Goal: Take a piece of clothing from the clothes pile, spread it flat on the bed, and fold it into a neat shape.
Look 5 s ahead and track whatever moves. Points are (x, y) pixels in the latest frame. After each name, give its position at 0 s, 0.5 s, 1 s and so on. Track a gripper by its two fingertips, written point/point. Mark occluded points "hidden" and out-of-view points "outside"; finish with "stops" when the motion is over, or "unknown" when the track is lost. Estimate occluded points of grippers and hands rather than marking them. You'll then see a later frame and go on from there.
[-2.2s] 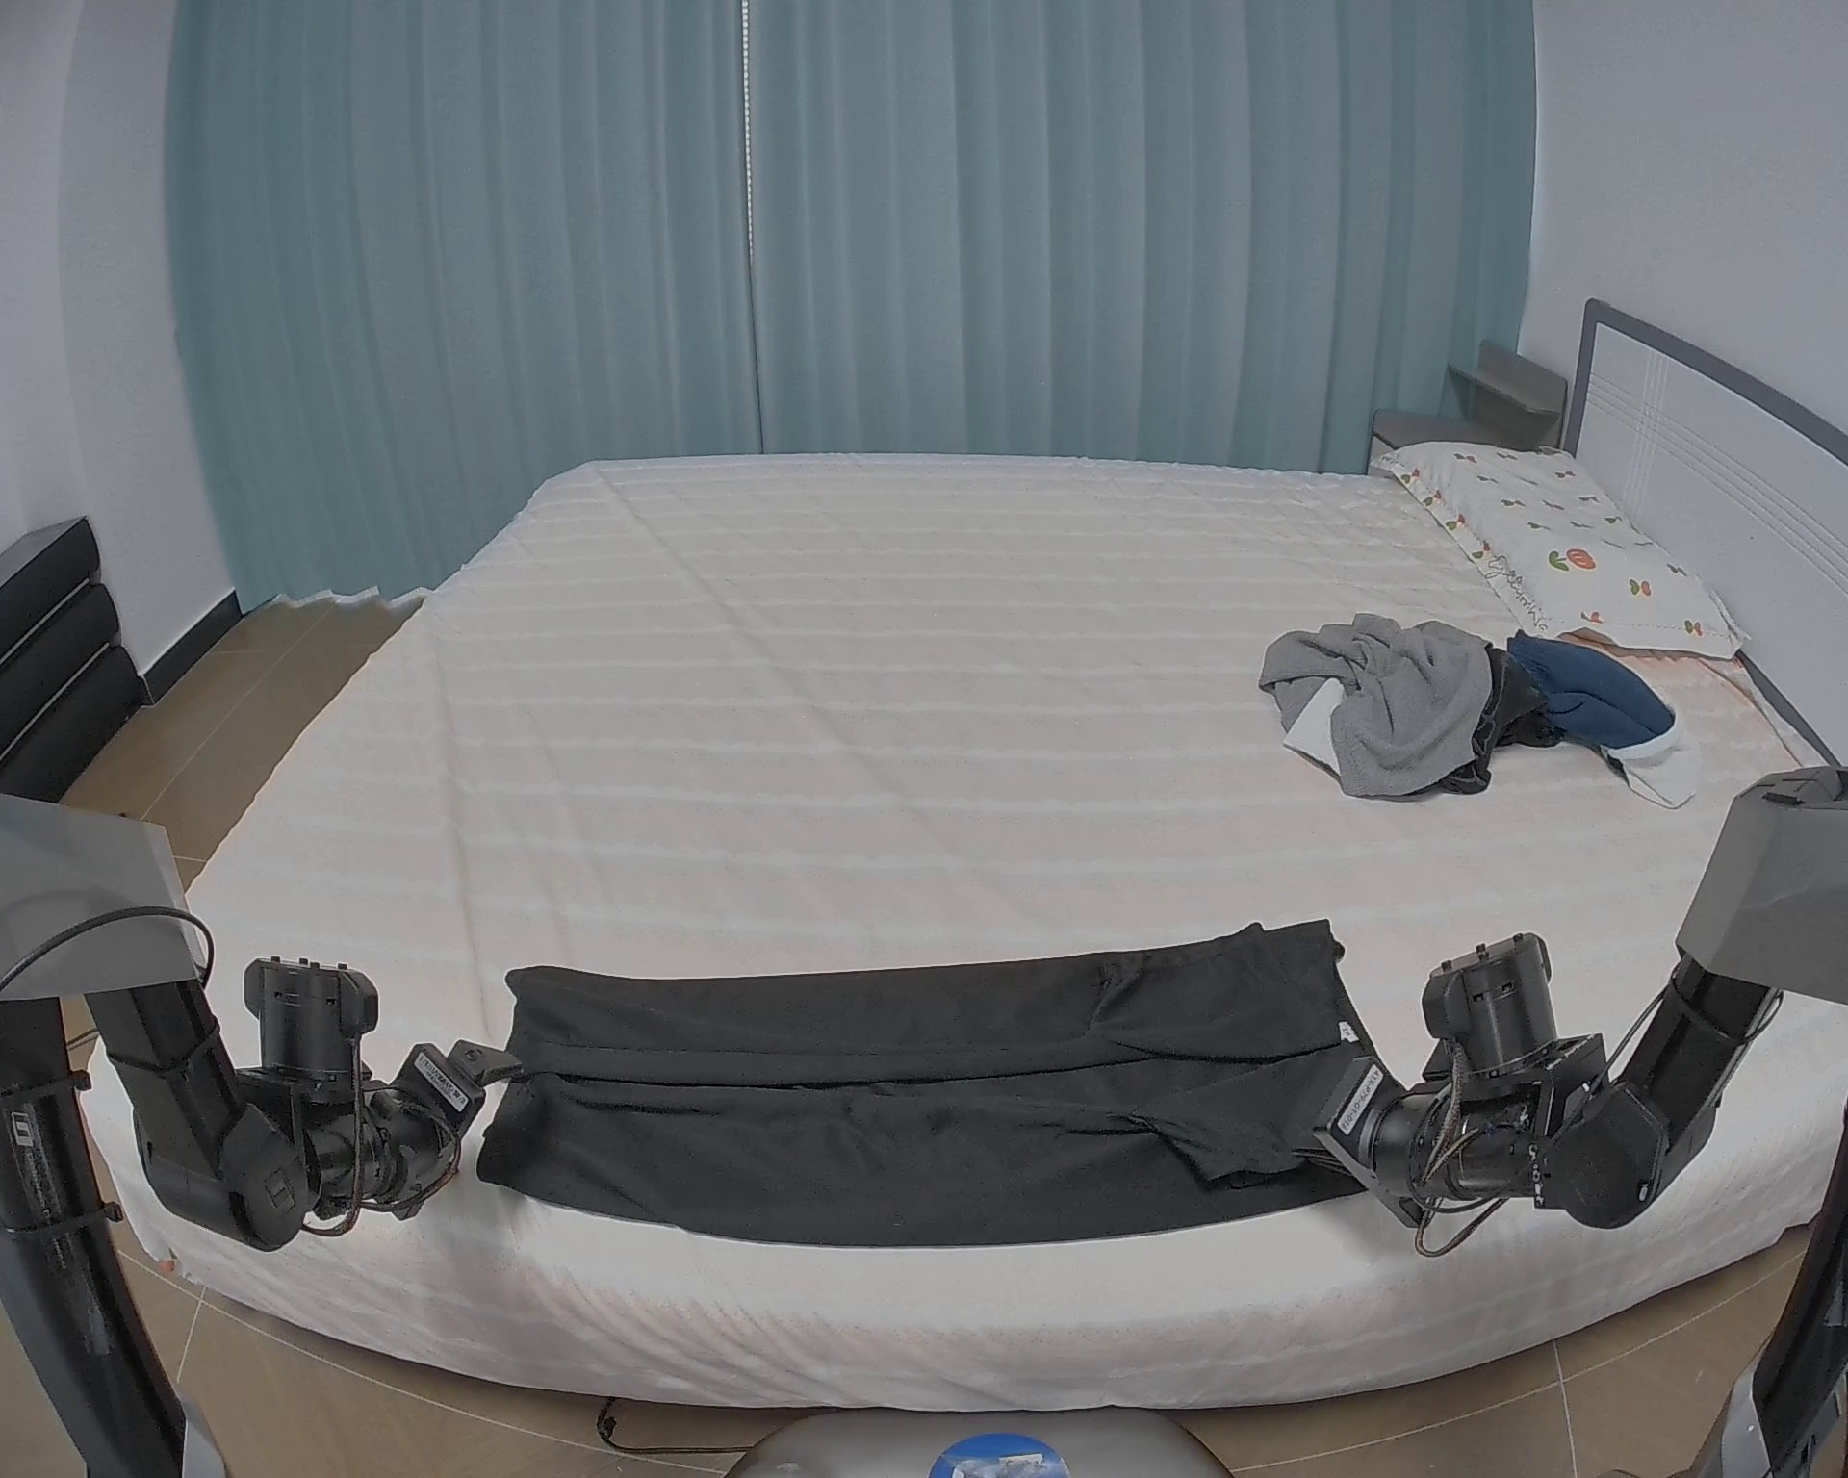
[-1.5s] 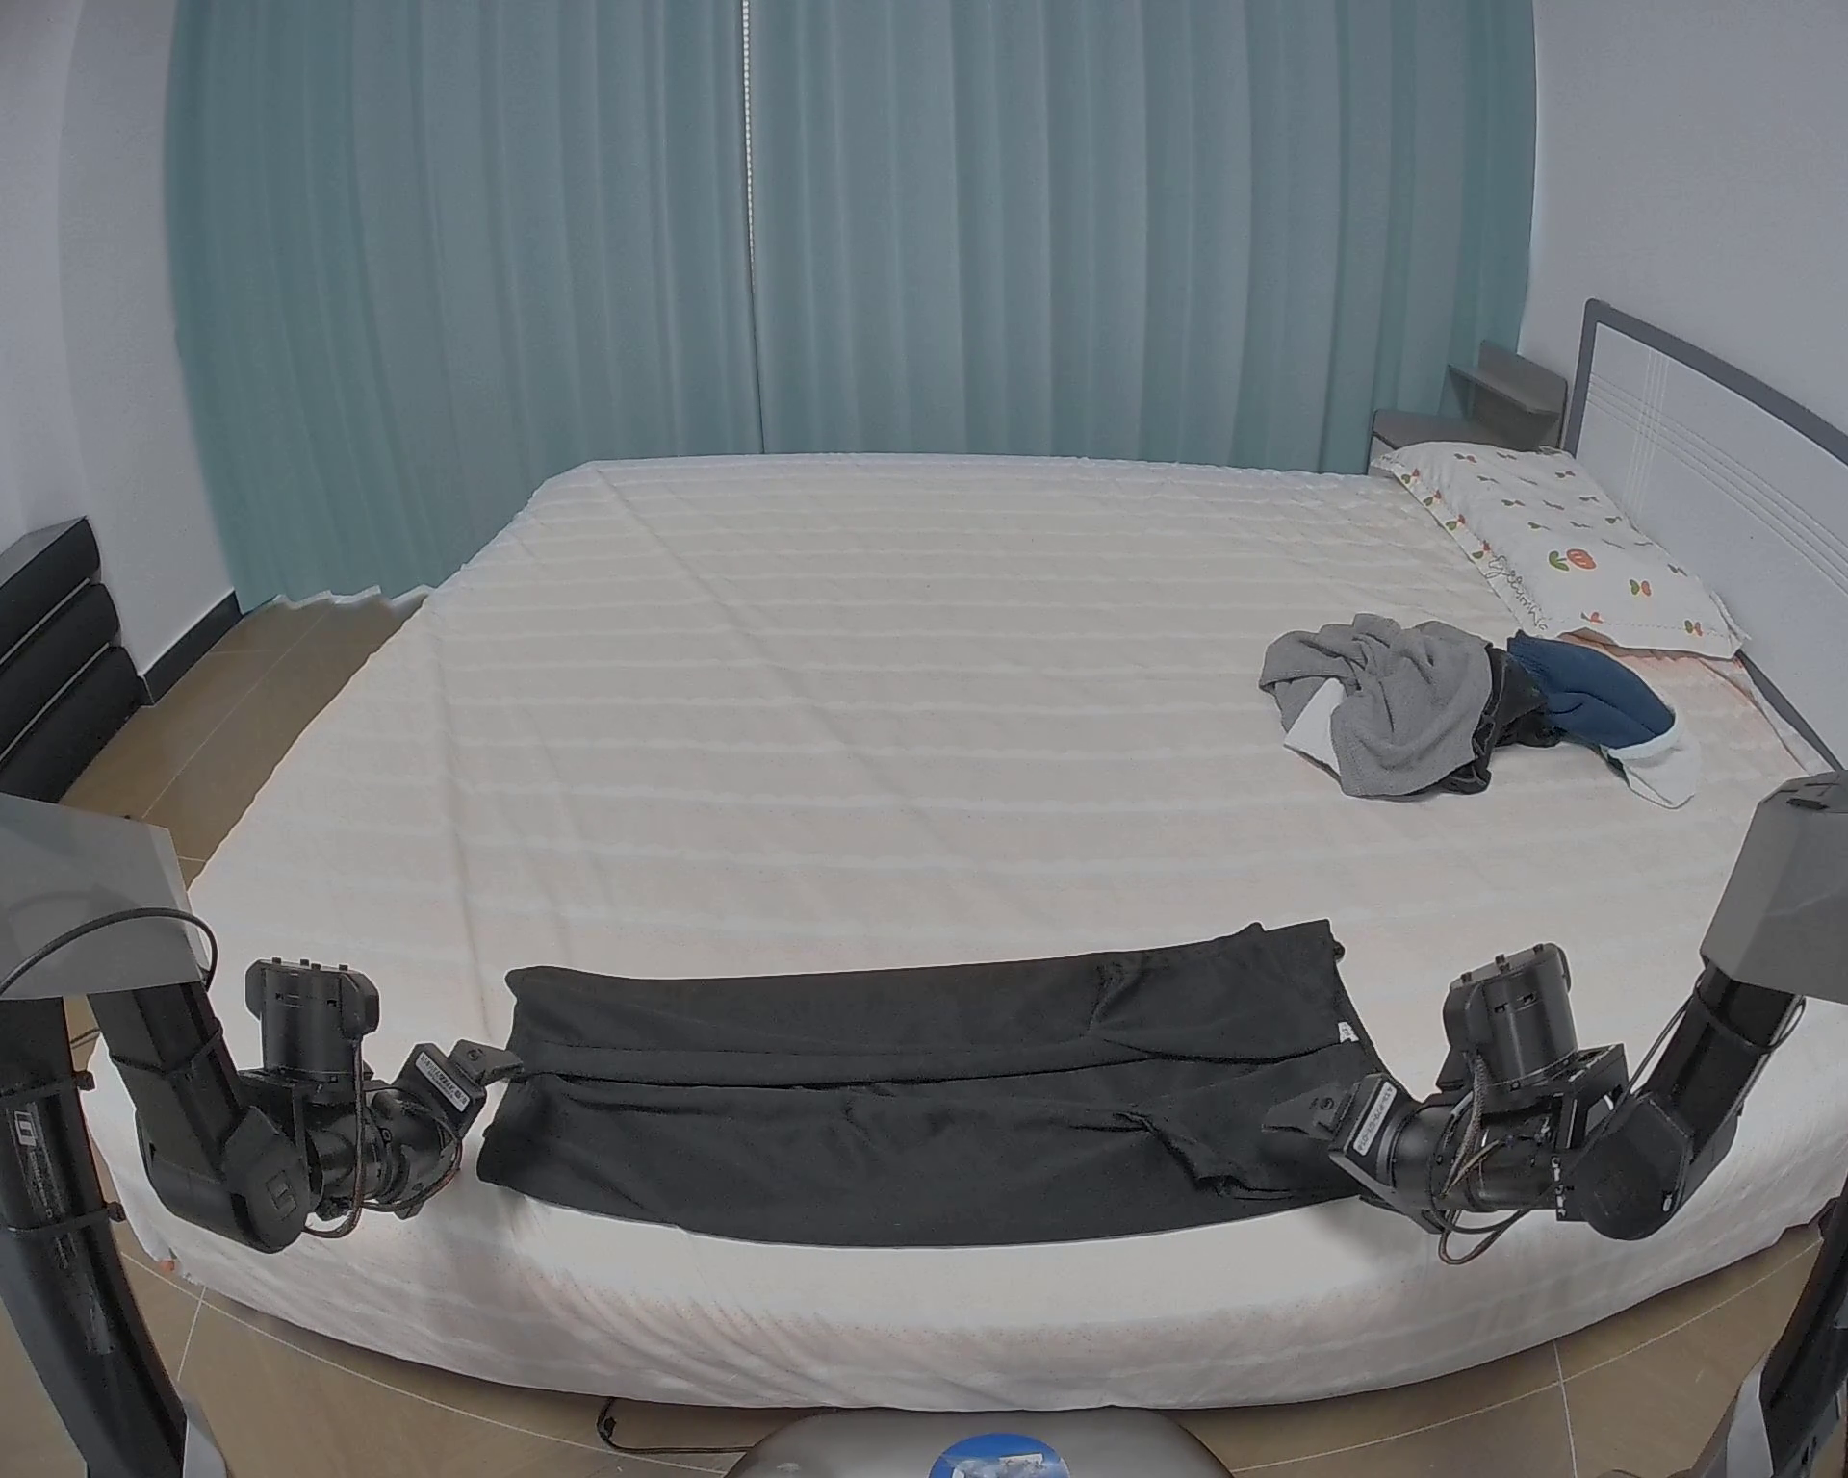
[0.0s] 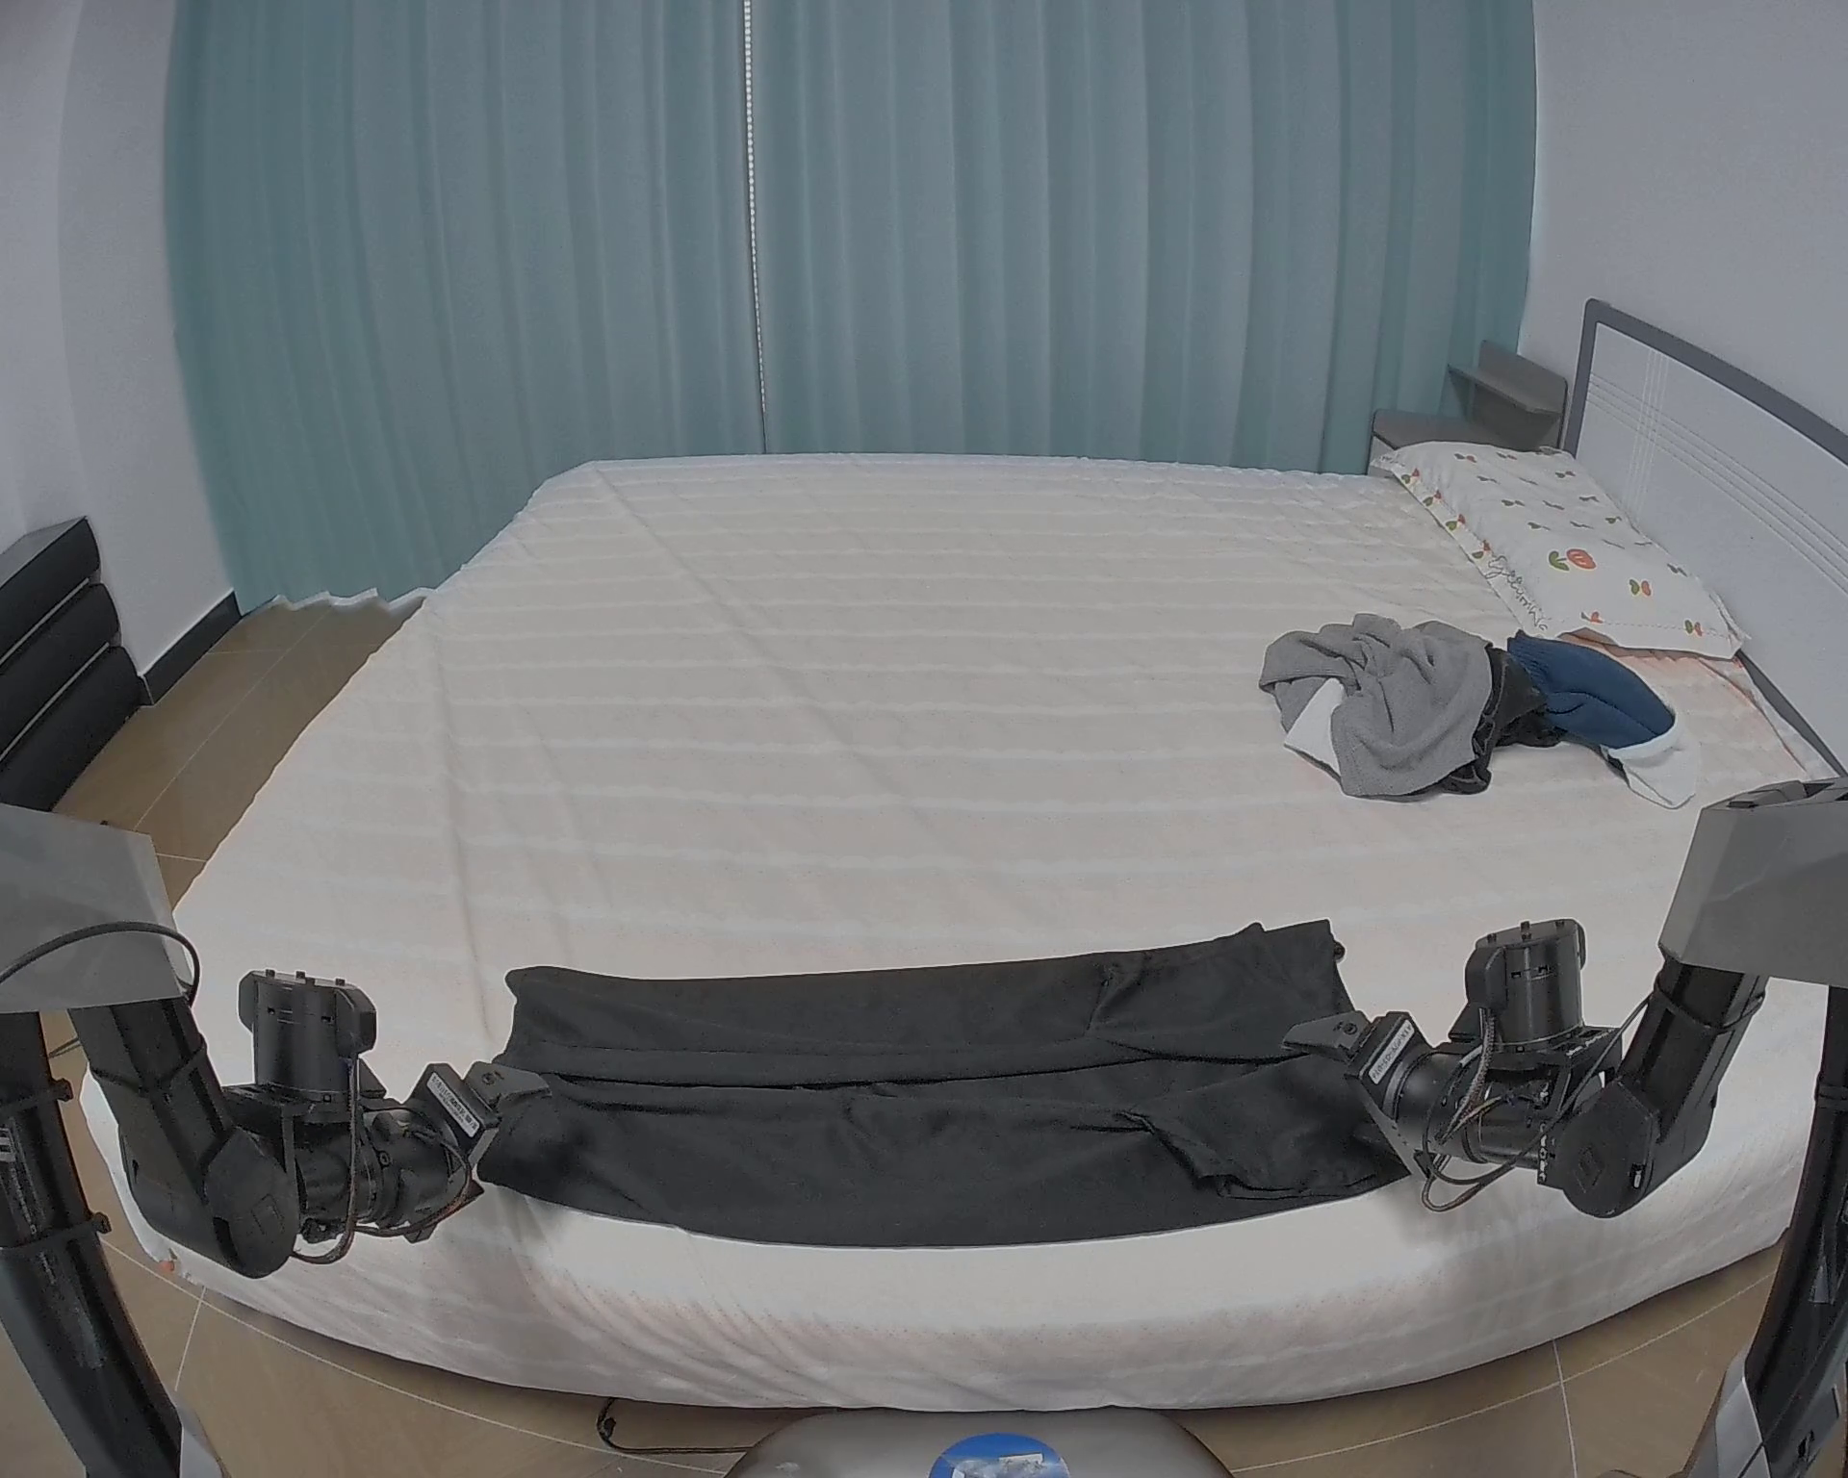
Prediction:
black trousers: (950, 1094) (950, 1094) (947, 1097) (947, 1097) (947, 1097) (947, 1097) (947, 1097) (949, 1096) (953, 1088) (953, 1059) (953, 1048)
robot's left gripper: (477, 1184)/(539, 1093) (493, 1179)/(498, 1175) (462, 1194)/(467, 1191) (416, 1204)/(501, 1139) (420, 1056)/(498, 978) (483, 1034)/(567, 972) (501, 1066)/(596, 1026) (549, 1076)/(573, 1066) (555, 1053)/(563, 1050) (557, 1027)/(564, 1023) (564, 1016)/(576, 1010)
robot's right gripper: (1295, 1026)/(1360, 1115) (1299, 1016)/(1363, 1106) (1302, 1009)/(1366, 1100) (1302, 1013)/(1366, 1103) (1325, 1000)/(1382, 1093) (1327, 997)/(1380, 1095) (1327, 990)/(1381, 1088) (1328, 990)/(1381, 1089) (1372, 958)/(1420, 1060) (1408, 929)/(1448, 1033) (1405, 937)/(1445, 1040)

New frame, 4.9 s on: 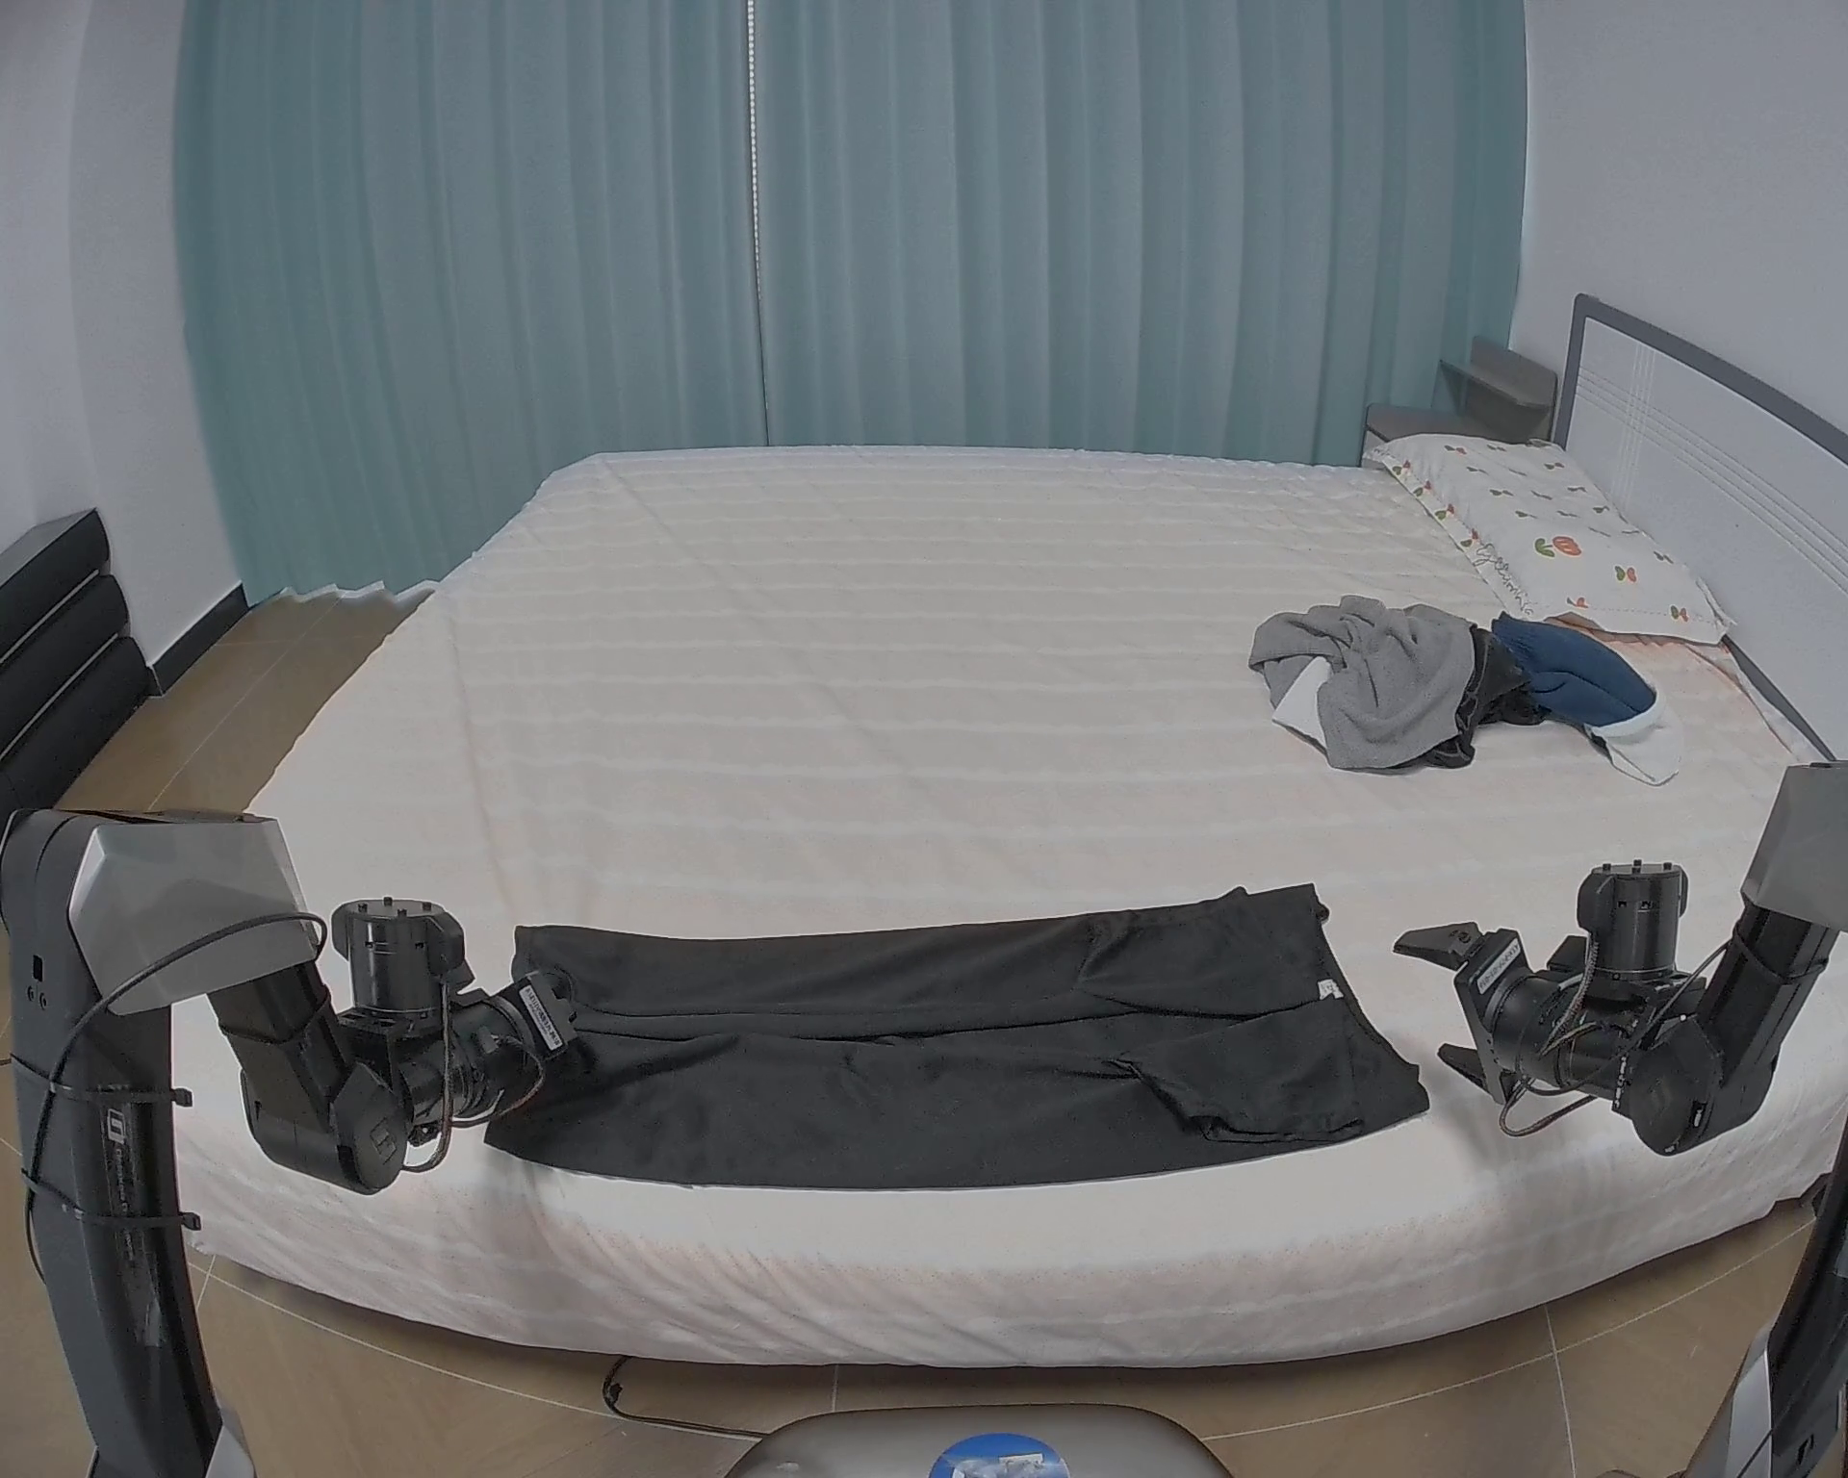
black trousers: (953, 1048) (956, 1048) (959, 1048) (963, 1048) (953, 1049) (918, 1051) (858, 1052) (812, 1057) (805, 1065) stops
robot's left gripper: (564, 1015)/(571, 1011) (539, 1035)/(631, 984) (570, 1013)/(577, 1009) (573, 984)/(579, 980) (619, 974)/(627, 970) (685, 919)/(694, 915) (806, 905)/(816, 901) (900, 931)/(910, 927) (856, 972)/(989, 904) (840, 914)/(947, 799) (732, 987)/(842, 885)

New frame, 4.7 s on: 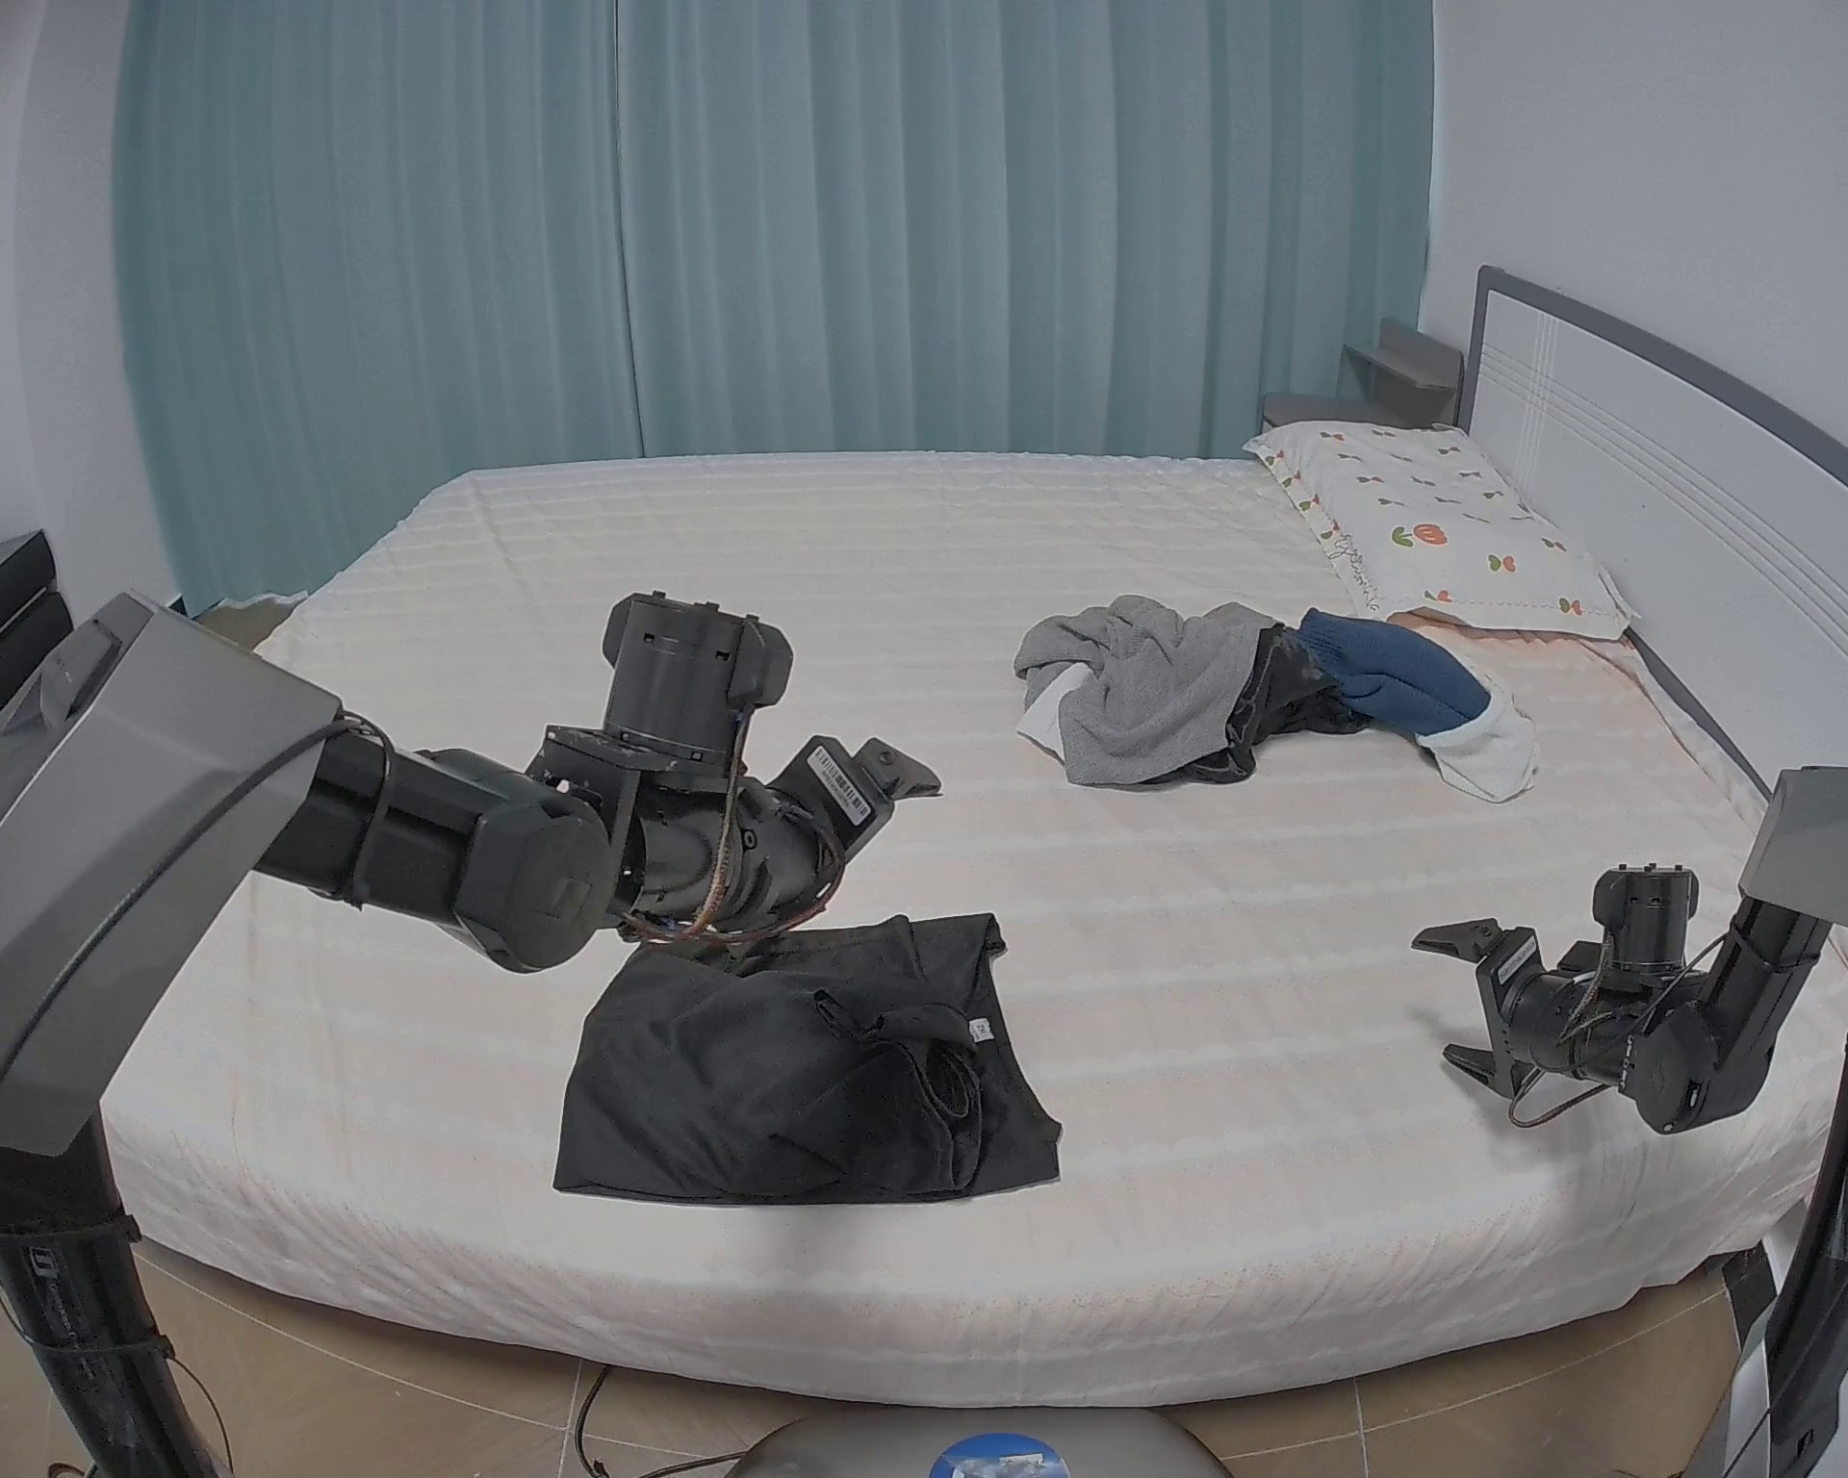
black trousers: (803, 1068) (797, 1065) (913, 1066) (1028, 1068) (1088, 1072) (1106, 1077) (1108, 1077) (1097, 1076) (1044, 1077) (1017, 1093) (1018, 1114)
robot's left gripper: (805, 908)/(917, 799) (714, 1015)/(813, 909) (642, 1049)/(713, 935) (623, 1073)/(689, 962) (628, 1071)/(693, 963) (628, 1074)/(694, 966) (629, 1075)/(695, 967) (648, 1056)/(712, 945) (659, 1054)/(726, 945) (668, 1055)/(735, 946) (683, 1059)/(752, 952)
robot's right gripper: (1423, 931)/(1451, 1037) (1407, 943)/(1438, 1049) (1316, 956)/(1362, 1060) (1125, 988)/(1216, 1075) (1065, 999)/(1165, 1066) (1161, 905)/(1244, 973) (1220, 906)/(1297, 978) (1270, 862)/(1337, 944) (1262, 877)/(1328, 960) (1246, 891)/(1314, 972) (1228, 899)/(1298, 980)

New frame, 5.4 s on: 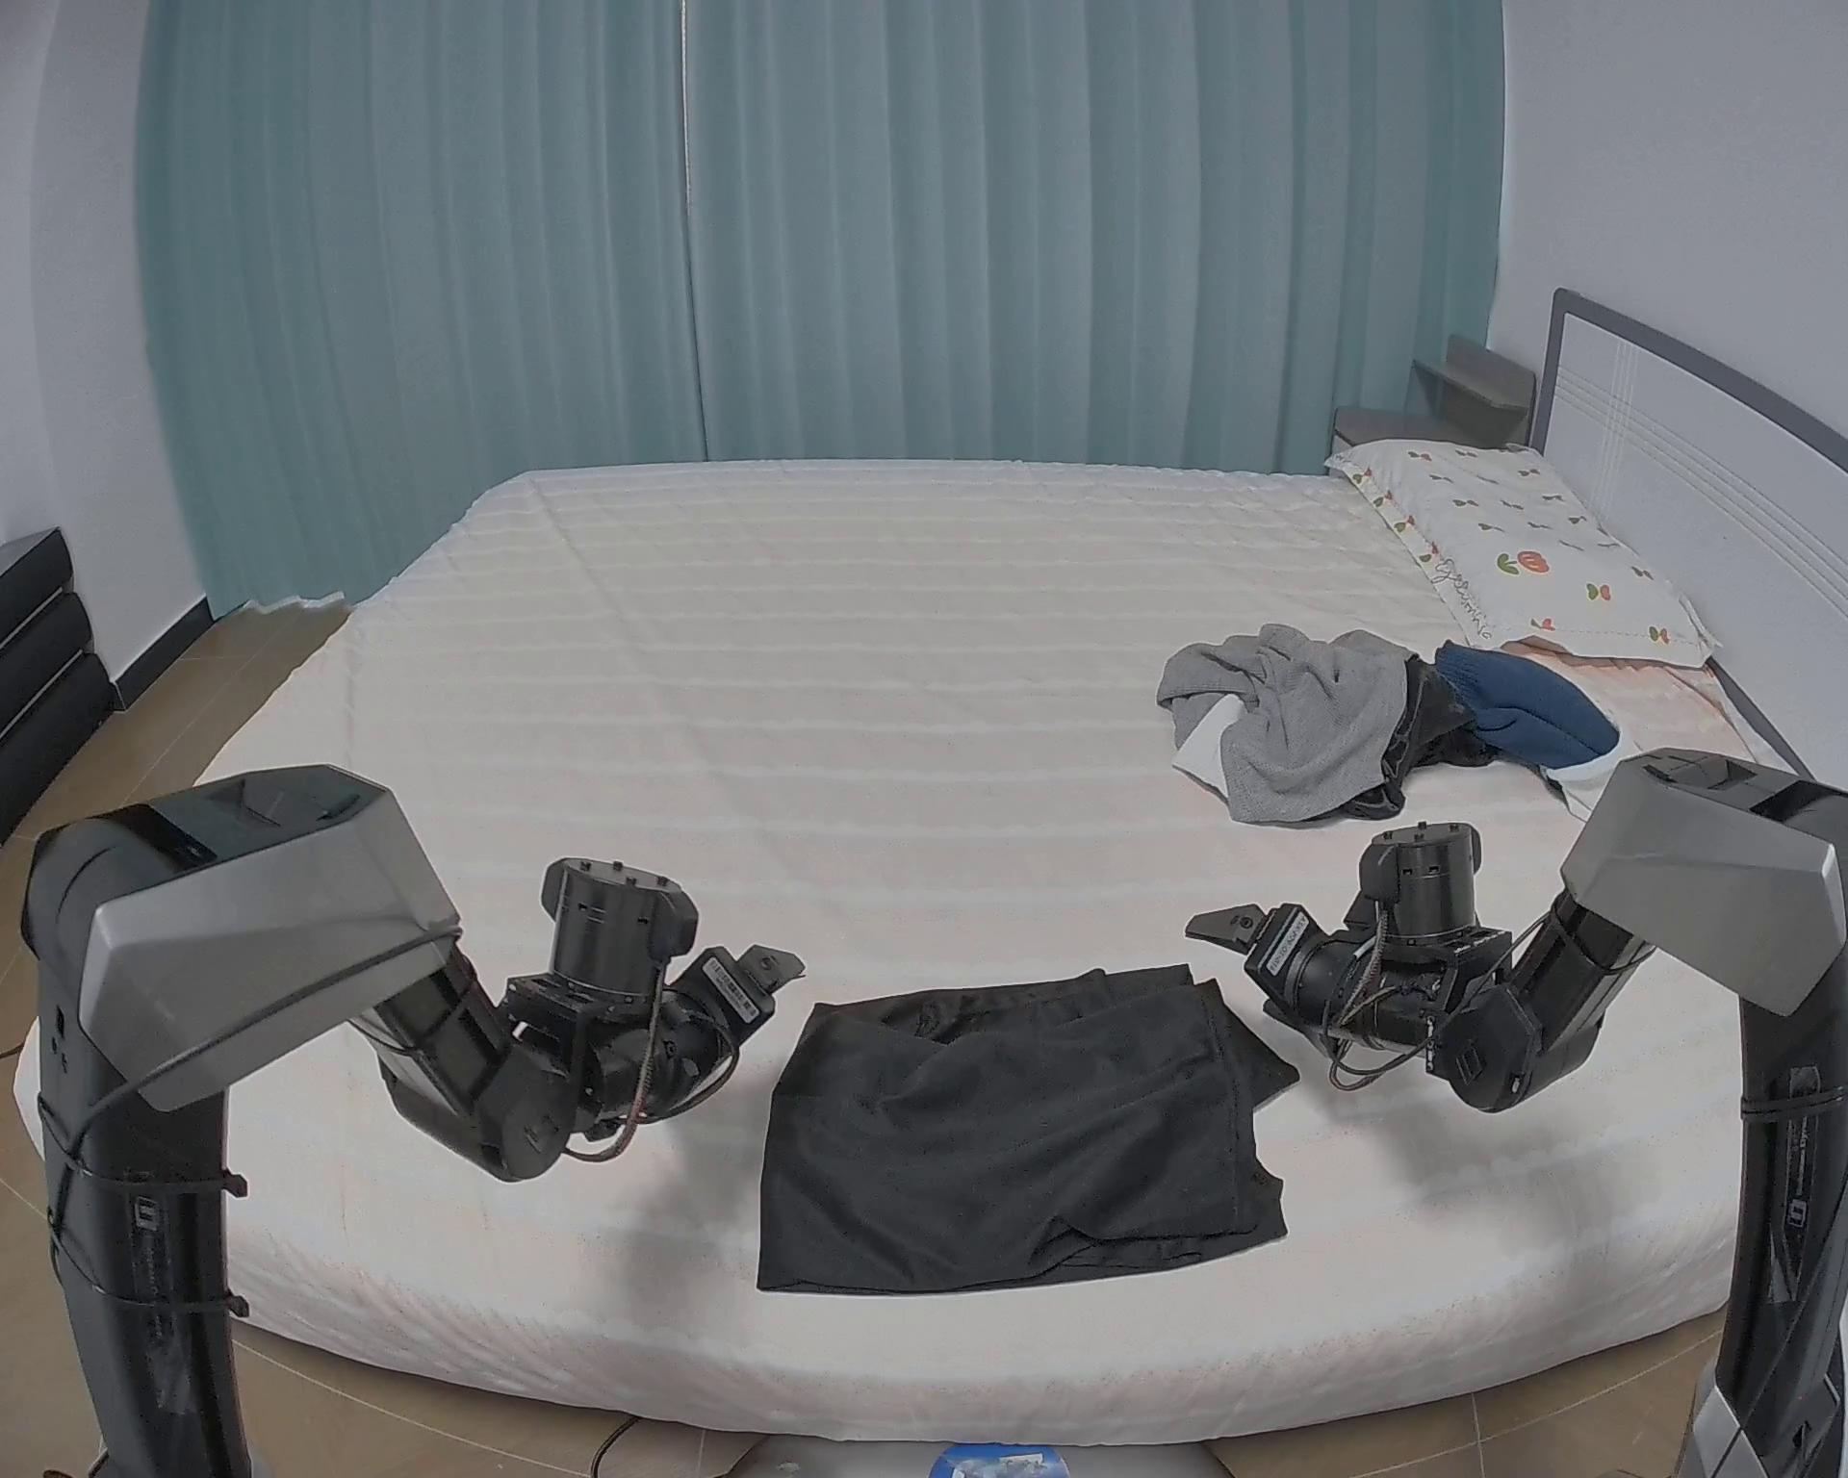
robot's left gripper: (709, 1057)/(803, 973) (759, 1081)/(857, 1008) (796, 1048)/(801, 1043) (783, 1045)/(789, 1041) (773, 1043)/(778, 1038) (744, 1071)/(804, 1012) (702, 1082)/(777, 985) (689, 1083)/(764, 985) (690, 1084)/(765, 986) (690, 1083)/(765, 985) (699, 1064)/(779, 971)
robot's right gripper: (1194, 917)/(1267, 994) (1176, 930)/(1251, 1005) (1164, 948)/(1240, 1021) (1154, 958)/(1223, 1021) (1215, 979)/(1220, 984) (1177, 946)/(1239, 1006) (1197, 1026)/(1276, 1080) (1166, 1096)/(1255, 1133) (1225, 1169)/(1231, 1170) (1246, 1157)/(1261, 1157) (1219, 1127)/(1315, 1130)

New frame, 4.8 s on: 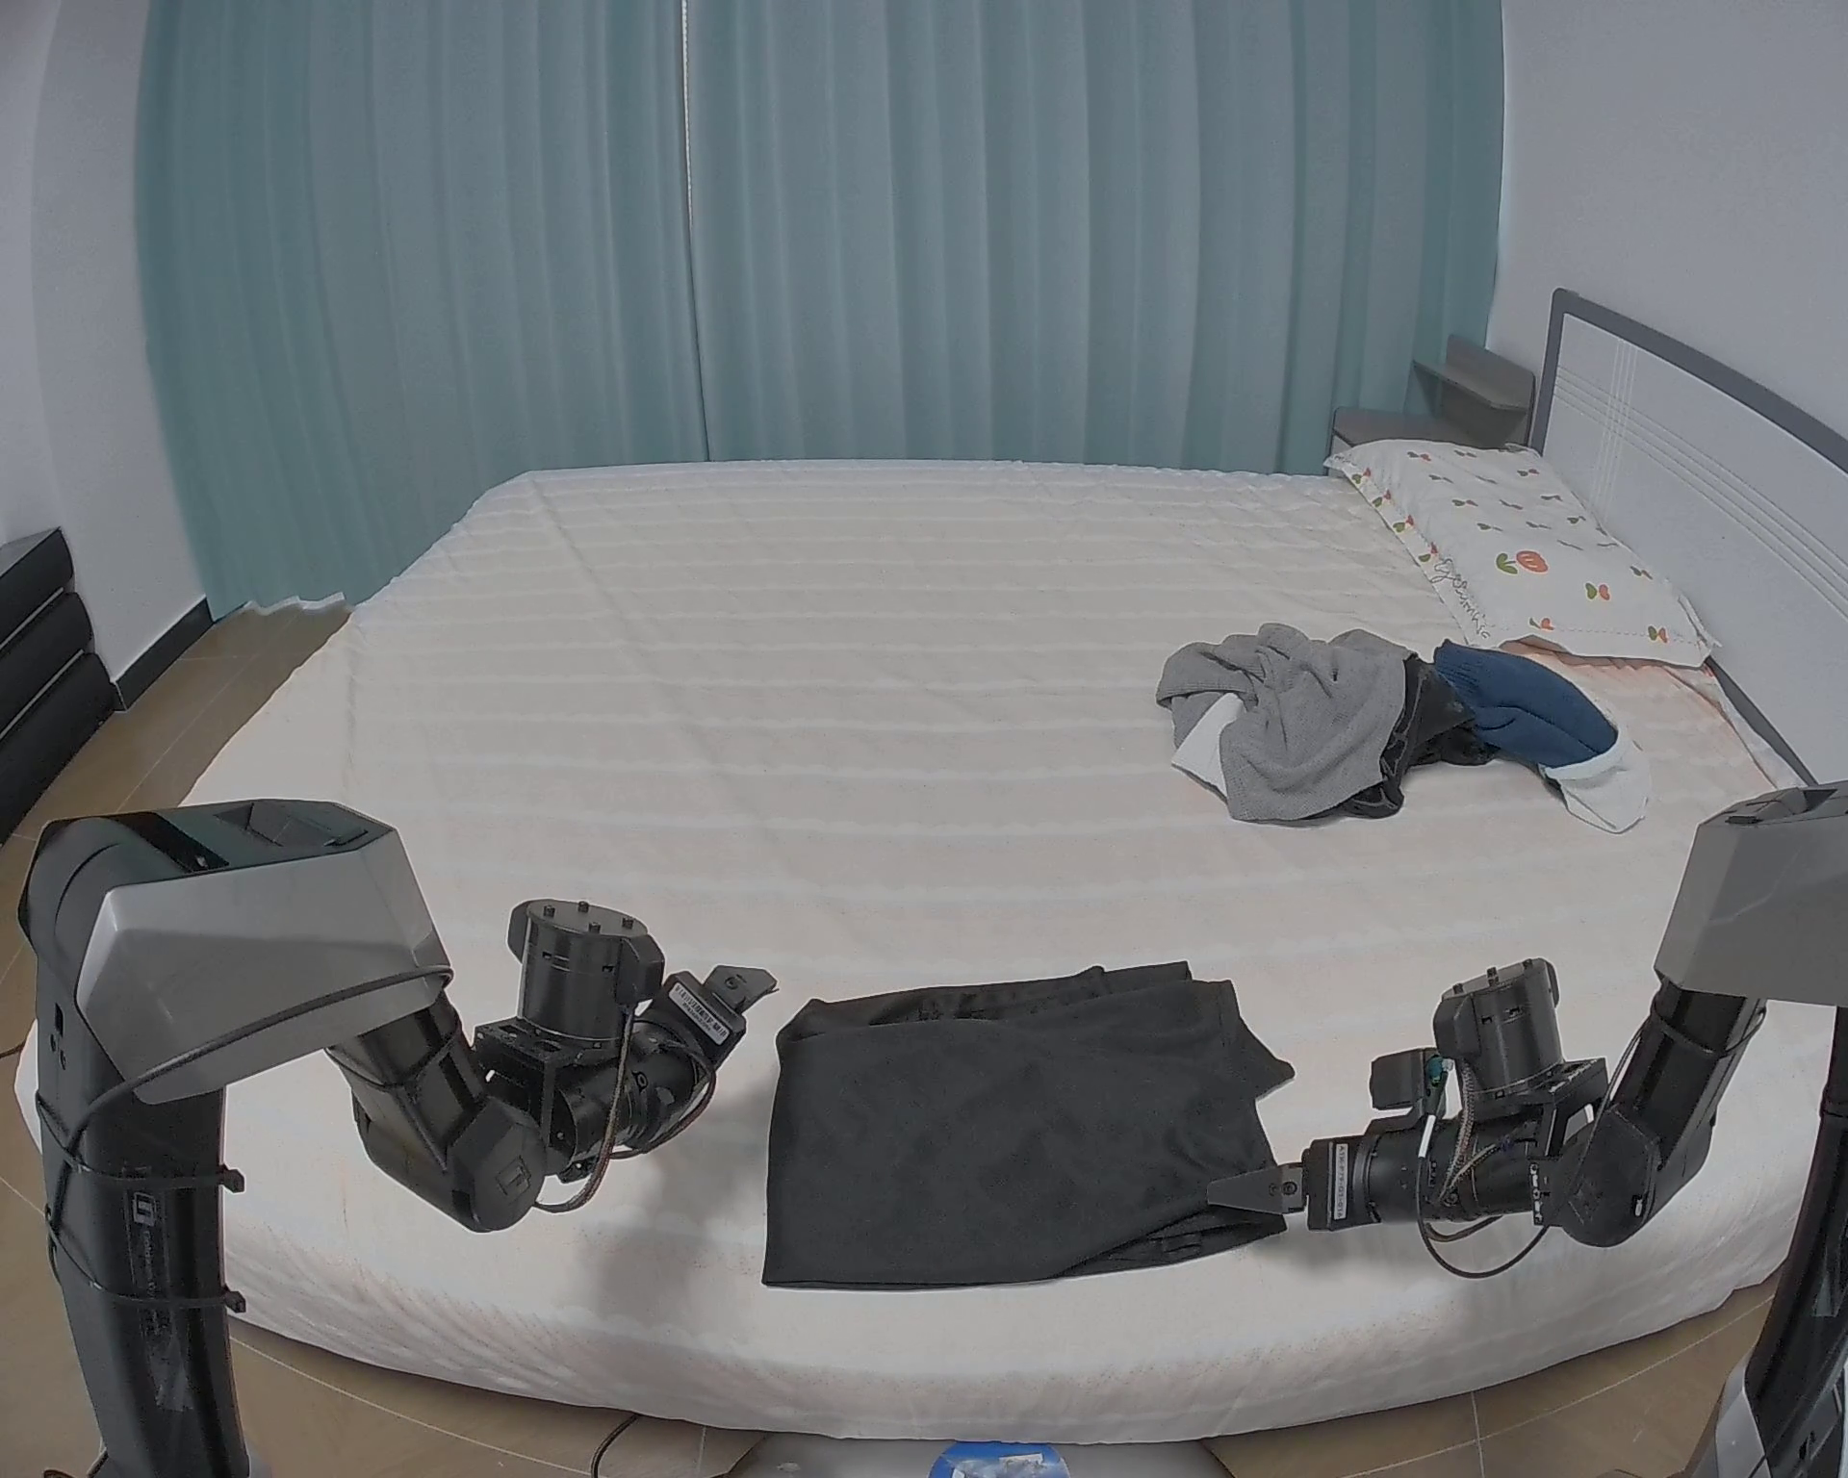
black trousers: (1019, 1129) (1018, 1130) (1005, 1133) (982, 1138) stops
robot's left gripper: (692, 1081)/(767, 983) (720, 1062)/(805, 974) (727, 1062)/(812, 974) (732, 1066)/(821, 984) (732, 1069)/(822, 989) (774, 1034)/(780, 1029) (766, 1030)/(772, 1025) (766, 1030)/(772, 1025) (766, 1031)/(772, 1026) (751, 1045)/(786, 1014) (711, 1042)/(795, 959)
robot's right gripper: (1216, 1172)/(1313, 1164) (1214, 1042)/(1302, 1079) (1205, 986)/(1283, 1046) (1177, 947)/(1251, 1018) (1145, 962)/(1215, 1028) (1184, 967)/(1189, 971) (1182, 950)/(1187, 955) (1181, 942)/(1185, 947) (1158, 912)/(1223, 983) (1198, 1054)/(1277, 1091) (1173, 1125)/(1259, 1143)

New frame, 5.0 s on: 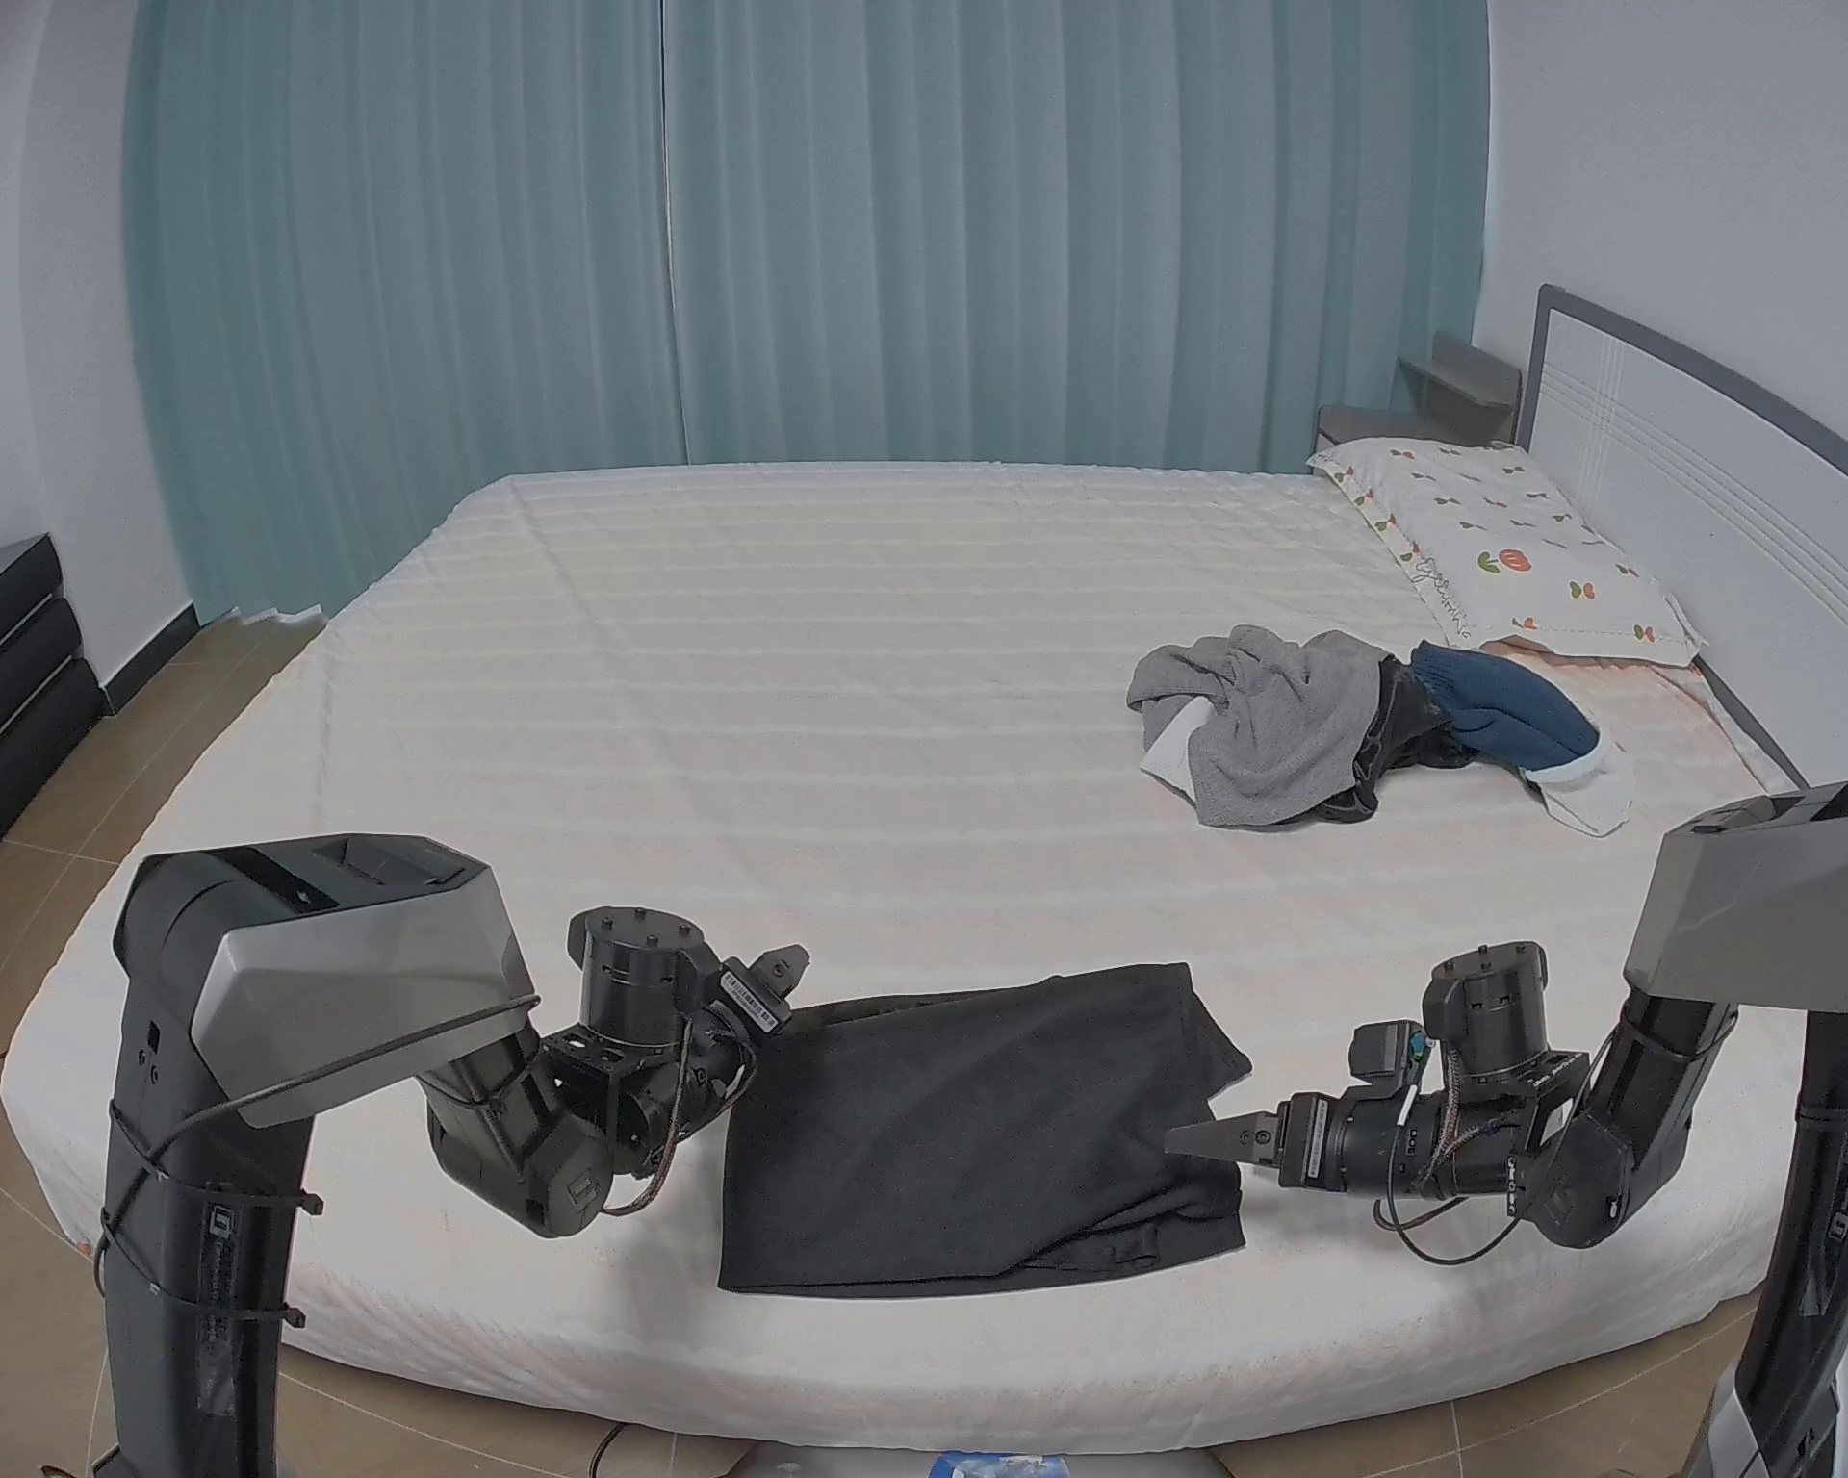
robot's left gripper: (711, 1042)/(795, 959) (710, 1048)/(795, 965) (710, 1049)/(794, 966) (710, 1048)/(794, 966) (710, 1048)/(794, 965) (711, 1047)/(795, 964) (712, 1048)/(796, 965) (711, 1048)/(796, 966) (711, 1053)/(795, 971) (727, 1118)/(824, 1049) (754, 1129)/(833, 1091)
robot's right gripper: (1173, 1125)/(1259, 1143) (1235, 1181)/(1241, 1181) (1262, 1195)/(1268, 1193) (1261, 1208)/(1271, 1204) (1212, 1110)/(1300, 1111) (1149, 947)/(1224, 1006) (1161, 948)/(1197, 979) (1188, 947)/(1191, 950) (1168, 924)/(1226, 978) (1217, 905)/(1269, 982) (1222, 905)/(1273, 982)

